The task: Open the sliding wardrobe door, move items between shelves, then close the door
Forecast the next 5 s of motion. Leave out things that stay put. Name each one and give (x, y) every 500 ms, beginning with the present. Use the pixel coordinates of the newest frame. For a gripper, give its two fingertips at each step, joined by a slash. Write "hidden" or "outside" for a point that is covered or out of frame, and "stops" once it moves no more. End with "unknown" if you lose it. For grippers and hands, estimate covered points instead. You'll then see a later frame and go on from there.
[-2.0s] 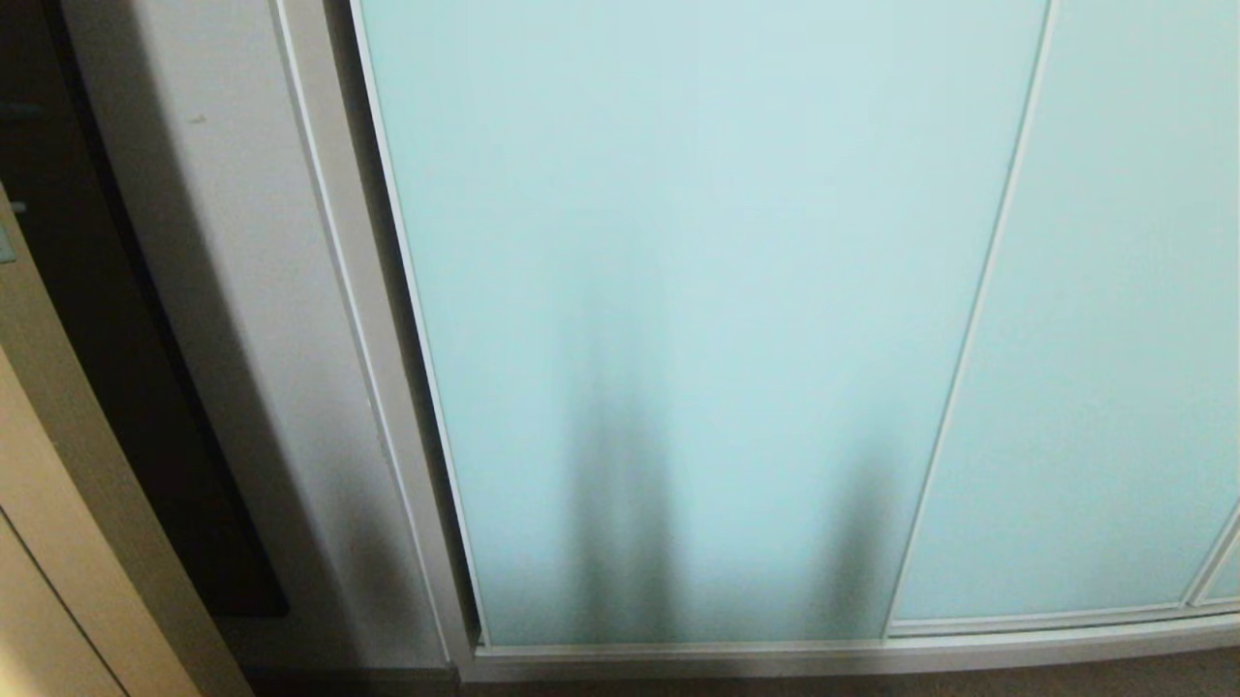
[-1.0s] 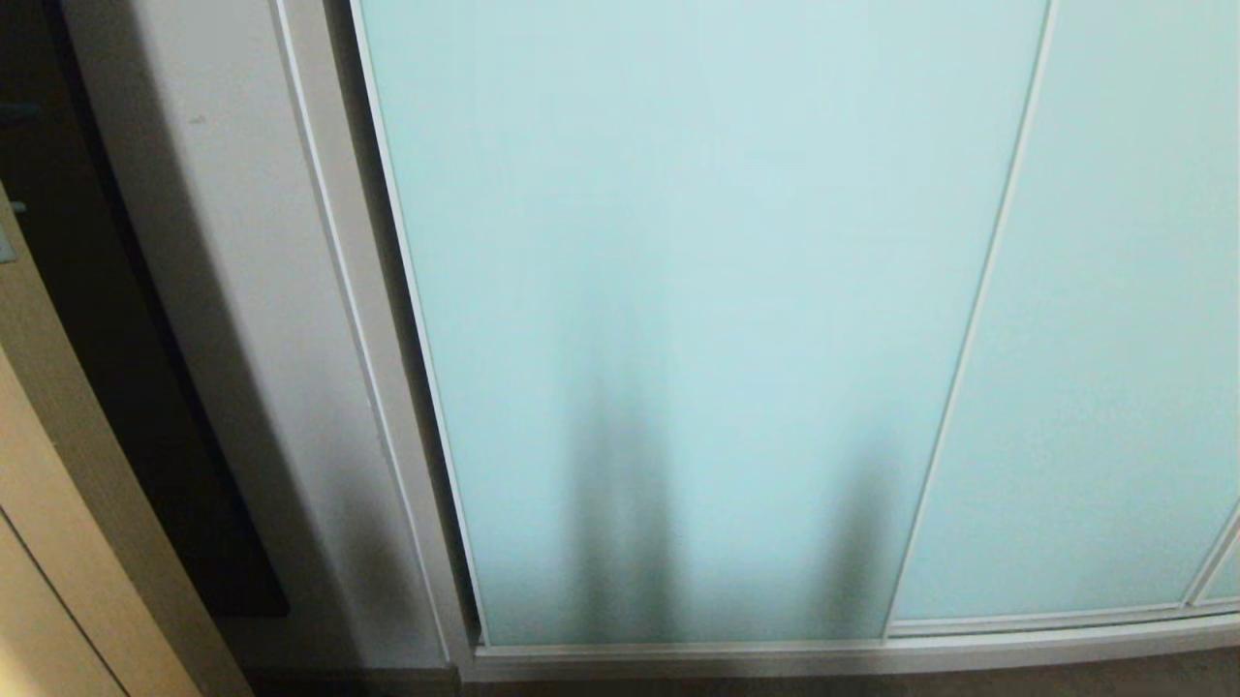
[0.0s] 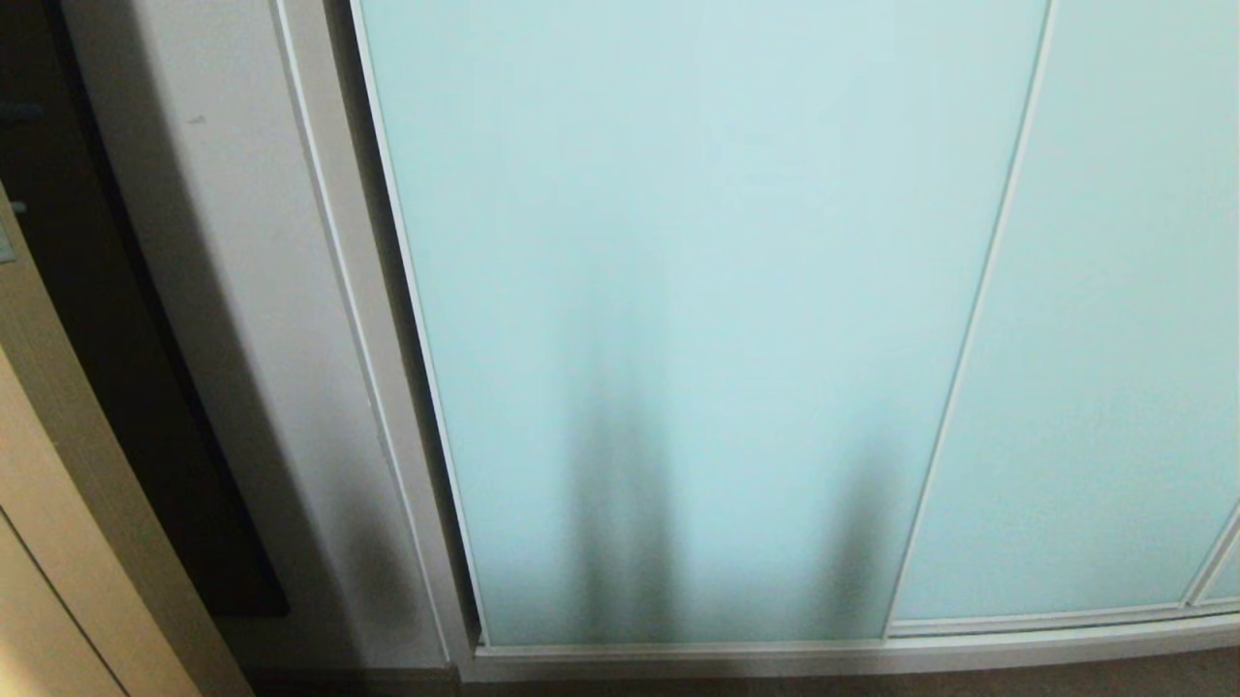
robot's left gripper: outside outside outside outside (122, 224)/(124, 223) (231, 245)/(233, 245) (275, 267)/(277, 267) (301, 271)/(302, 271) (322, 281)/(323, 281) (339, 286)/(340, 286) (354, 291)/(356, 291)

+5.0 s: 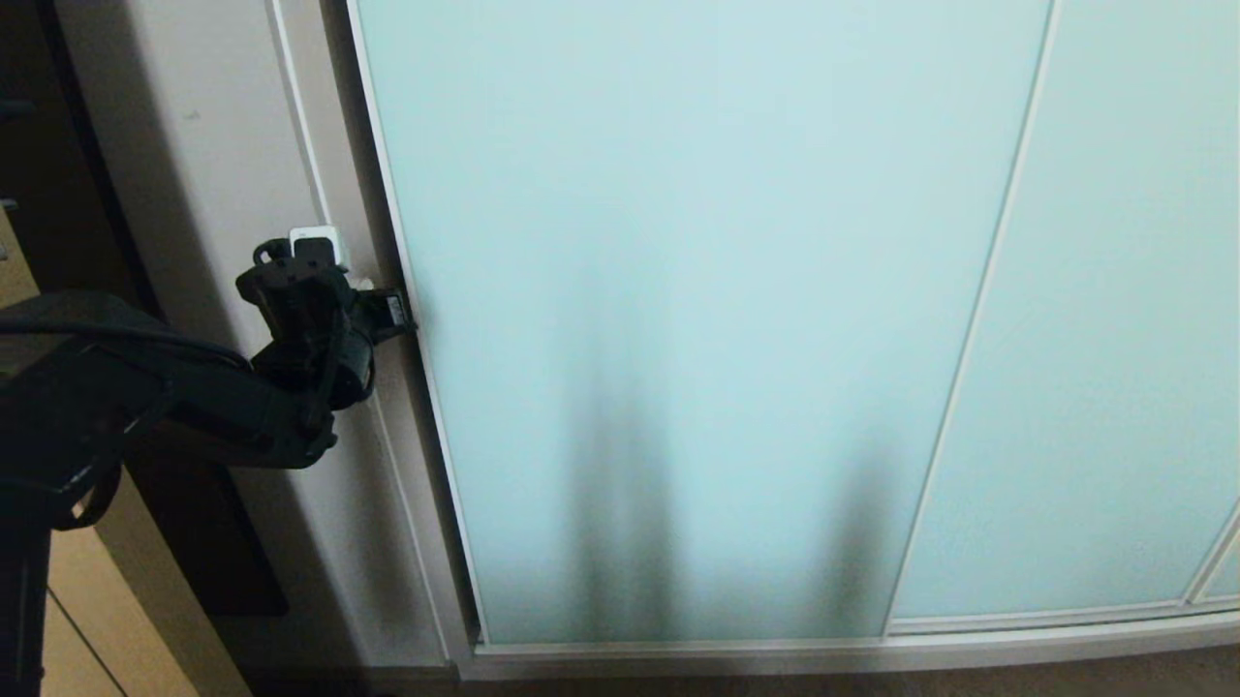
pale blue sliding wardrobe door: (697, 292) (697, 292) (697, 292) (697, 292) (700, 292) (722, 292) (779, 292) (840, 292) (888, 292) (933, 293) (963, 295)
robot's left gripper: (354, 291)/(356, 291) (366, 299)/(367, 298) (376, 304)/(377, 304) (393, 309)/(394, 309) (403, 310)/(404, 310) (434, 312)/(435, 312) (485, 320)/(486, 320) (558, 326)/(560, 326) (585, 323)/(586, 323) (499, 254)/(500, 254) (280, 161)/(282, 161)

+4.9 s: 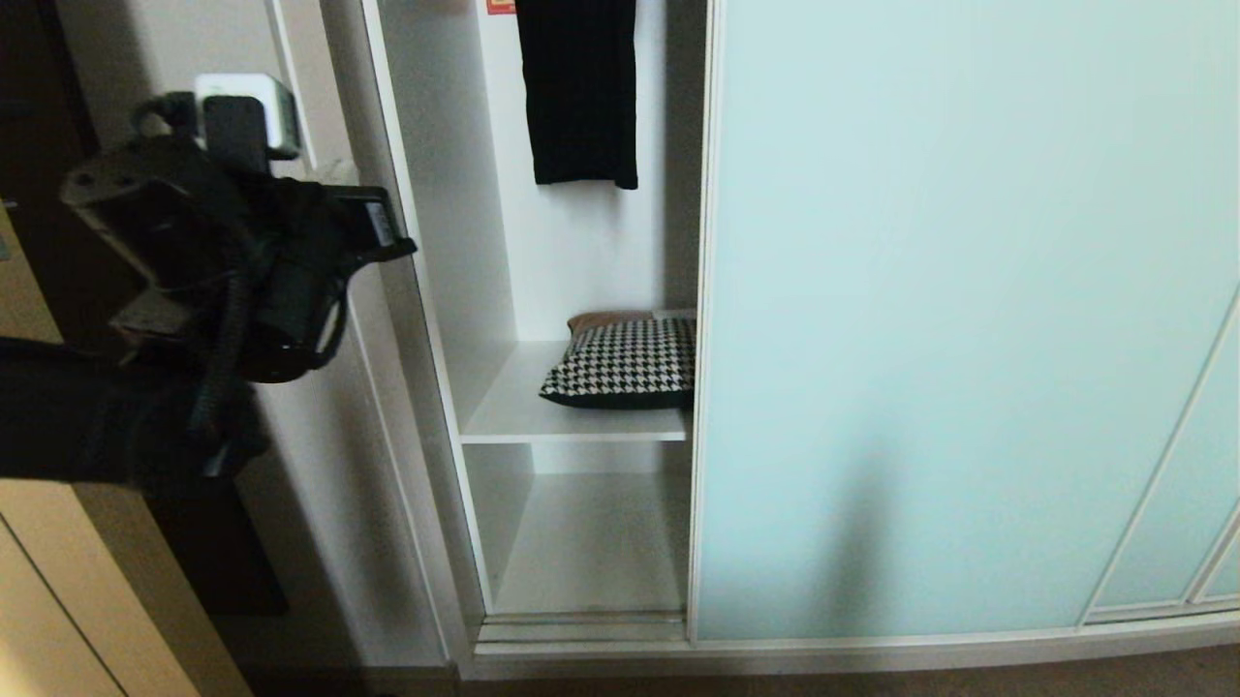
pale blue sliding wardrobe door: (957, 294) (979, 298) (995, 301) (1009, 303) (1019, 305) (1027, 306) stops
robot's left gripper: (343, 181)/(345, 181) (72, 222)/(75, 222) outside outside outside outside outside stops

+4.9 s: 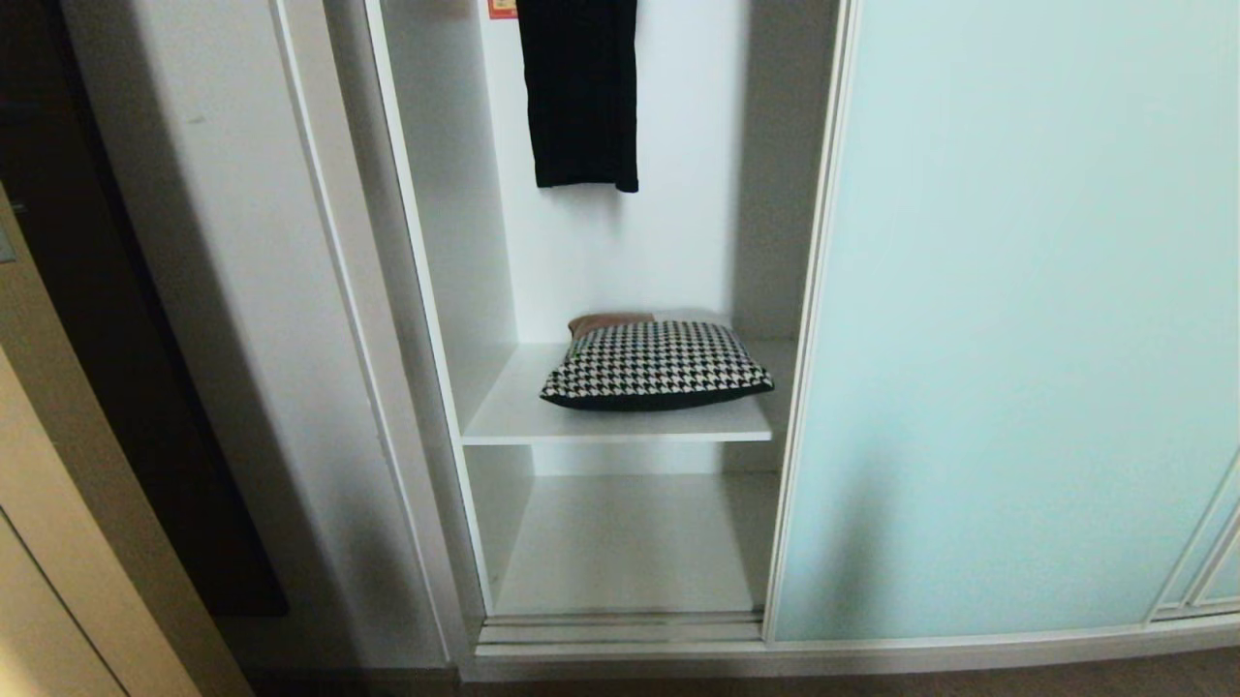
robot's right gripper: outside outside (1149, 360)/(1151, 360) (884, 328)/(885, 328) (797, 364)/(798, 364) (781, 372)/(782, 372) (795, 365)/(796, 365) (814, 365)/(815, 365) (828, 360)/(829, 360) (846, 357)/(847, 357) (851, 386)/(852, 386)

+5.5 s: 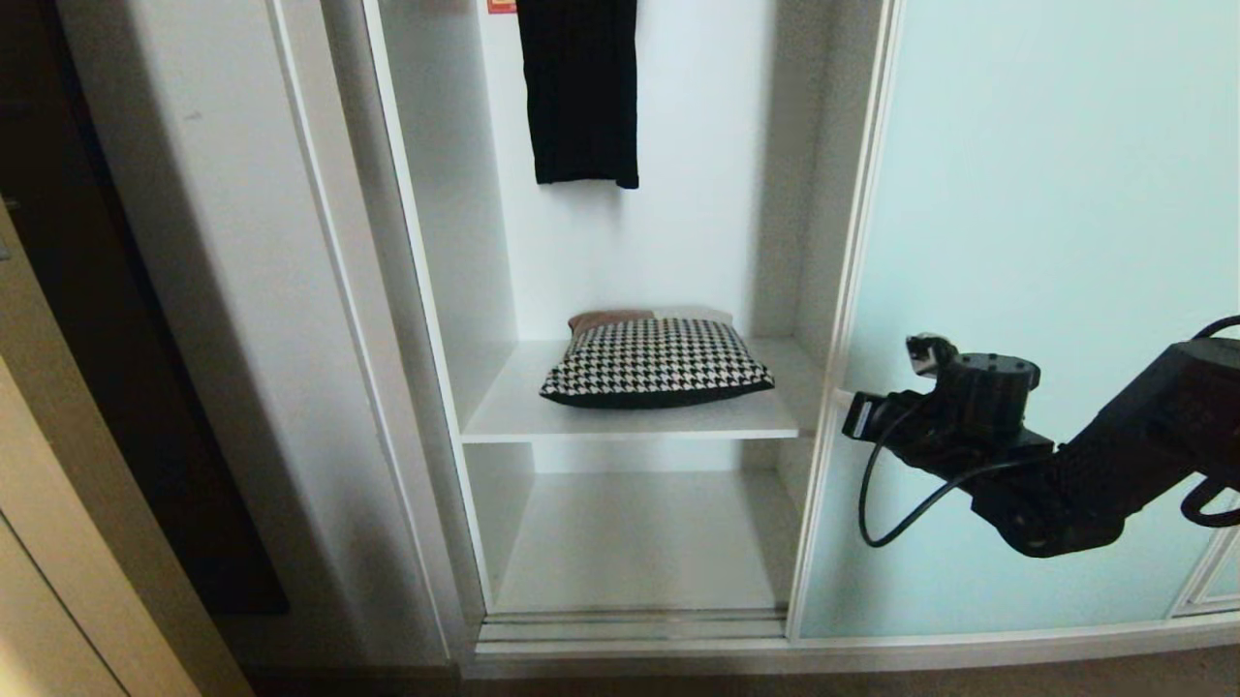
pale blue sliding wardrobe door: (1054, 314) (1060, 316) (1060, 316) (1061, 316) (1066, 318) (1081, 323) (1096, 327) (1110, 332) stops
robot's right gripper: (841, 399)/(842, 399) (808, 387)/(809, 388) (811, 362)/(812, 362) (831, 358)/(832, 358) (844, 353)/(845, 353) (857, 352)/(858, 353) (834, 377)/(835, 377) (873, 411)/(874, 411) (976, 495)/(978, 495) (1109, 537)/(1111, 537) (1229, 671)/(1231, 670)

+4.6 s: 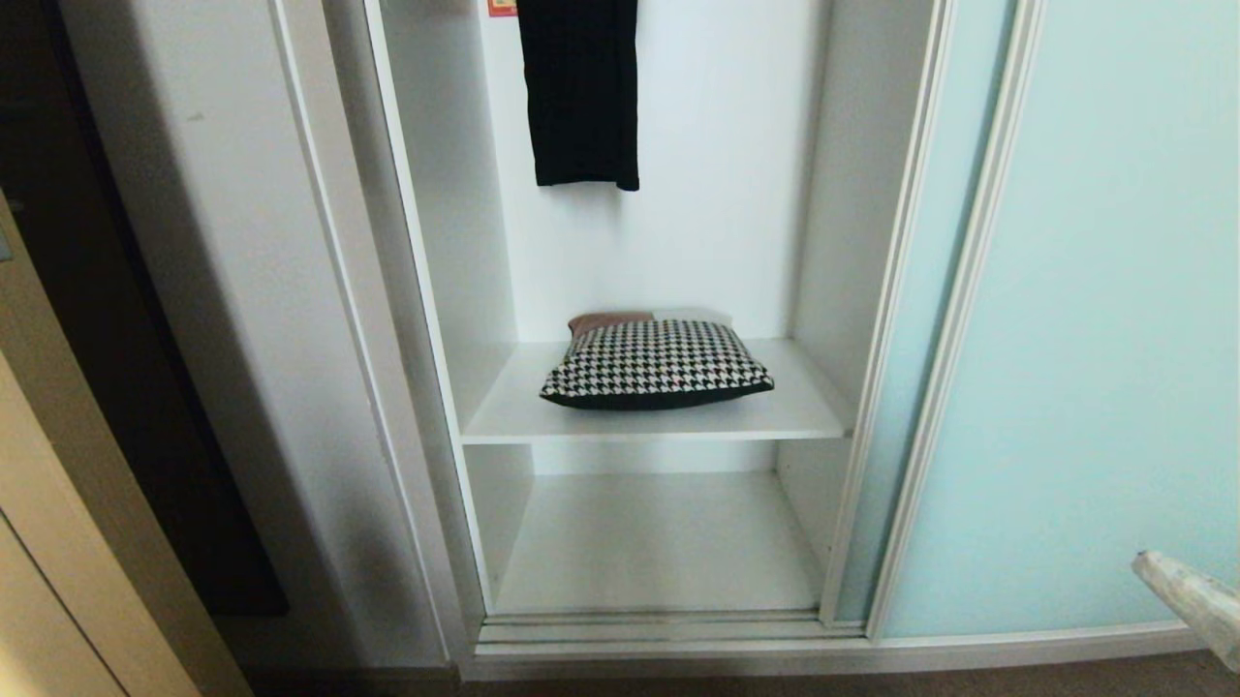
pale blue sliding wardrobe door: (1116, 335) (1116, 335) (1116, 335) (1116, 335) (1116, 335) (1116, 335) (1116, 335) (1125, 346) (1147, 375) (1157, 387) (1159, 389)
robot's right gripper: (1143, 560)/(1144, 559) outside outside outside stops

